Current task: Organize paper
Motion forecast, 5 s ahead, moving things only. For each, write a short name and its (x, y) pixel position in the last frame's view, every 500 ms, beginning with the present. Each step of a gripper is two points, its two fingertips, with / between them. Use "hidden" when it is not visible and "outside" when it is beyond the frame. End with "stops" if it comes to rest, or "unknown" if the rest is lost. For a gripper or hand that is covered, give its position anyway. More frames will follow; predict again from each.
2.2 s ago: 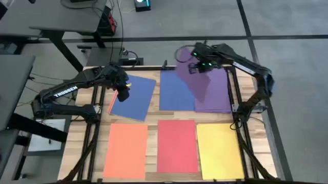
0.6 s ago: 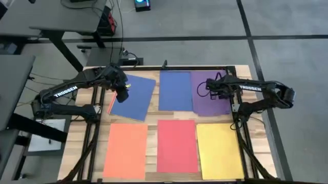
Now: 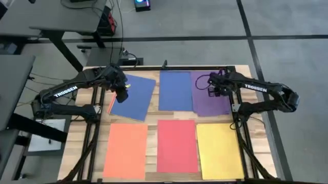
left gripper: (130, 85)/(129, 87) (130, 86)/(129, 88) (130, 86)/(128, 88) (130, 85)/(128, 87) (130, 85)/(128, 87) (130, 86)/(129, 88) (133, 91)/(131, 93) (136, 95)/(135, 98) (140, 98)/(139, 100) stops
right gripper: (220, 88)/(221, 96) (219, 86)/(221, 94) (203, 87)/(205, 93) (189, 90)/(191, 95) (179, 95)/(181, 98) (171, 98)/(172, 101) (160, 99)/(160, 104) (151, 99)/(151, 105) (150, 99)/(150, 105) stops

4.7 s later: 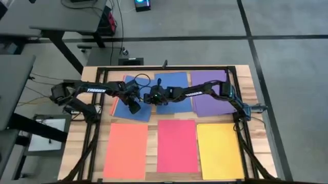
blue paper sheet: (136, 98) (135, 98) (135, 98) (134, 97) (134, 97) (135, 97) (134, 98) (142, 95) (158, 92) (170, 93) (172, 93)
left gripper: (142, 99)/(140, 101) (142, 99)/(140, 101) (142, 99)/(140, 101) (142, 99)/(140, 101) (142, 99)/(140, 101) (142, 99)/(140, 101) (141, 100)/(139, 101) (139, 96)/(138, 98) (138, 93)/(137, 95) stops
right gripper: (149, 98)/(149, 104) (147, 98)/(147, 104) (146, 98)/(146, 104) (145, 97)/(145, 103) (144, 97)/(144, 103) (144, 99)/(144, 104) (146, 102)/(146, 104) (153, 96)/(154, 98) (169, 91)/(169, 92) (181, 90)/(181, 91) (182, 90)/(183, 92)

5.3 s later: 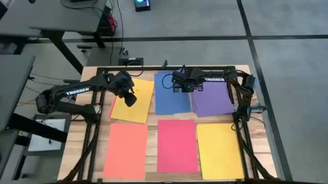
left gripper: (138, 90)/(136, 93) (138, 90)/(136, 93) (138, 90)/(136, 93) (138, 90)/(136, 93) (138, 90)/(136, 93) (138, 90)/(136, 93) (138, 90)/(136, 93) (136, 94)/(134, 96) (135, 97)/(134, 99) (137, 99)/(135, 101) (139, 103)/(137, 104)
right gripper: (182, 89)/(182, 93) (181, 90)/(182, 93) (181, 91)/(182, 94) (180, 93)/(181, 95) (176, 95)/(177, 97) (172, 98)/(173, 100) (170, 95)/(171, 98) (160, 99)/(162, 103) (153, 104)/(154, 110) (151, 105)/(152, 111) (150, 106)/(150, 112)

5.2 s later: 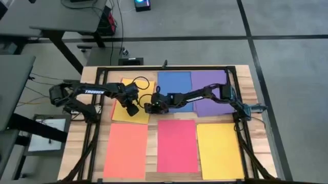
yellow paper sheet: (134, 101) (134, 100) (134, 100) (135, 99) (150, 99) (178, 107) (192, 123) (205, 140) (215, 150) (220, 151) (222, 151)
left gripper: (139, 104)/(138, 105) (139, 104)/(138, 105) (139, 104)/(138, 105) (137, 100)/(135, 102) (128, 92)/(127, 94) (119, 88)/(118, 90) (119, 89)/(118, 92) stops
right gripper: (150, 106)/(150, 112) (147, 104)/(147, 110) (145, 103)/(145, 108) (146, 102)/(146, 104) (164, 101)/(164, 103) (196, 107)/(196, 109) (207, 123)/(208, 125) (219, 140)/(219, 142) (228, 150)/(228, 152) (232, 151)/(233, 156) (230, 147)/(232, 155)

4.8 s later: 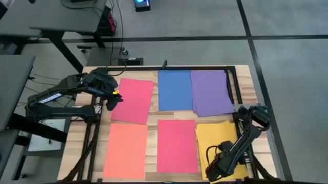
right gripper: (233, 150)/(235, 159) (224, 143)/(226, 149) (215, 136)/(217, 140) (209, 129)/(210, 131) (210, 127)/(211, 129) (210, 128)/(212, 130) (210, 126)/(212, 129) (204, 127)/(205, 129) (174, 123)/(176, 128) (161, 110)/(163, 116) (155, 98)/(157, 103)

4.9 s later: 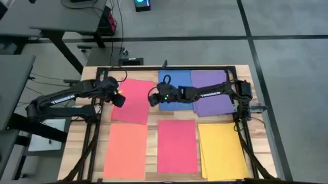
left gripper: (123, 91)/(121, 93) (132, 93)/(130, 95) (136, 95)/(134, 97) (136, 96)/(135, 98) (137, 98)/(135, 100) (137, 99)/(136, 101) (138, 102)/(137, 104) stops
right gripper: (156, 98)/(158, 104) (154, 95)/(156, 101) (149, 102)/(149, 108) (148, 102)/(148, 108) (148, 102)/(148, 108) (147, 102)/(147, 109) (148, 103)/(148, 109) stops

